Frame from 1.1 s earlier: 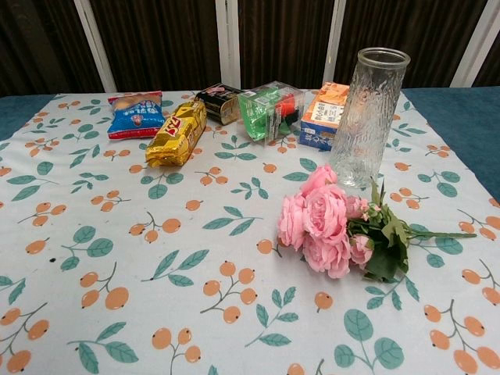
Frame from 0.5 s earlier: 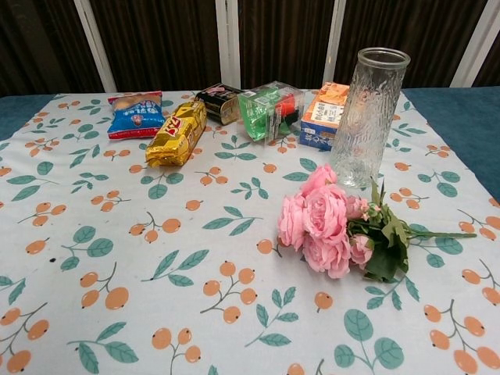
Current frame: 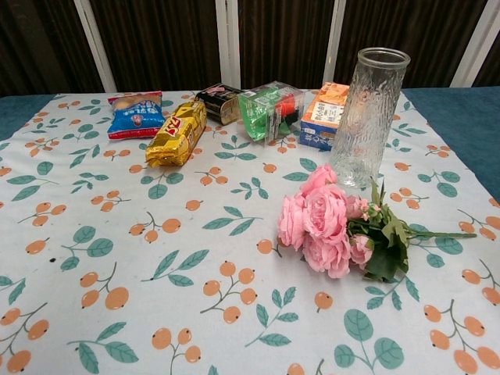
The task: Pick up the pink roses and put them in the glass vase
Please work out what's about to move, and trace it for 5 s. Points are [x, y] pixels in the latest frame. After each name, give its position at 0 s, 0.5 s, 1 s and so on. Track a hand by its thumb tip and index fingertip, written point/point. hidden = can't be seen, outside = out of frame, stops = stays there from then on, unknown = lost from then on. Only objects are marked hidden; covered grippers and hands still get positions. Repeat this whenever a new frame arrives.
pink rose bouquet: [353, 227] [353, 227] [353, 227] [352, 227] [356, 194] [395, 55] hidden [464, 8] [407, 8] [395, 8] [407, 8]
robot hand with orange fingertips: outside [444, 260]/[397, 154] [401, 261]/[364, 168] [365, 257]/[342, 182] [350, 216]/[350, 170] [386, 82]/[391, 33] outside outside outside outside outside

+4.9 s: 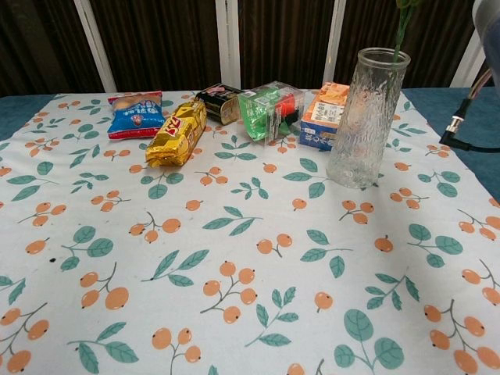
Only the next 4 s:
pink rose bouquet: [406, 8] [415, 8] [406, 12] [400, 15] [396, 18] [398, 21] [401, 26] [403, 30] [403, 30]
robot hand with orange fingertips: outside outside outside [385, 1]/[401, 0] [378, 6]/[395, 1] [377, 17]/[399, 4] [395, 43]/[430, 14] [426, 88]/[457, 37] [440, 110]/[462, 53]

